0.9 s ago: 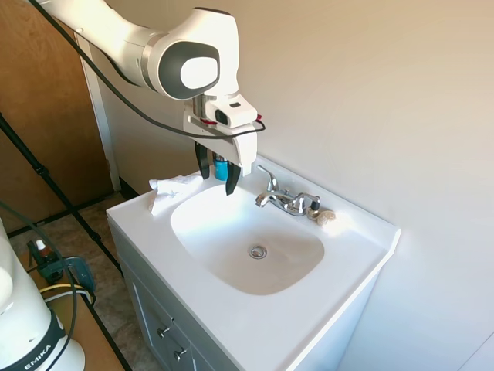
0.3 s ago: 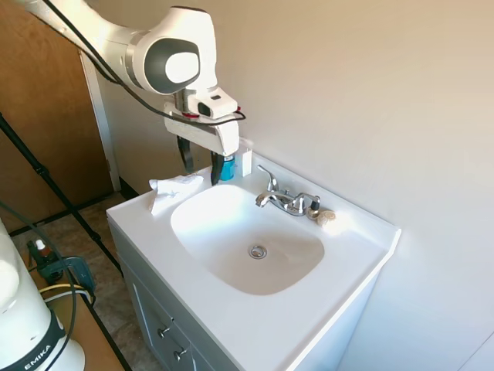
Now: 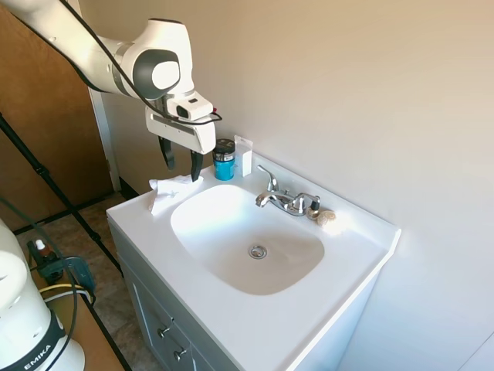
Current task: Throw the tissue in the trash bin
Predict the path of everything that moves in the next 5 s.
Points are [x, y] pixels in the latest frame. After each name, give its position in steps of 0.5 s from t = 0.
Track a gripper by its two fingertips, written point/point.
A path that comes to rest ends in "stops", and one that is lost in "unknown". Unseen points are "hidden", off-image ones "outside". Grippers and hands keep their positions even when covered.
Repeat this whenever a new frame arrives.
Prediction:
crumpled white tissue: [173, 191] [173, 191] [176, 192] [176, 192] [176, 191] [175, 188] [159, 167] [158, 176] [150, 190] hidden hidden
gripper: [195, 178]/[173, 167] [182, 180]/[163, 172] [186, 191]/[168, 182] [185, 195]/[169, 187] [182, 194]/[173, 189] [178, 188]/[177, 187] [159, 166]/[159, 166] [159, 178]/[159, 178] [152, 194]/[152, 194] [152, 196]/[151, 196] [155, 194]/[148, 191]

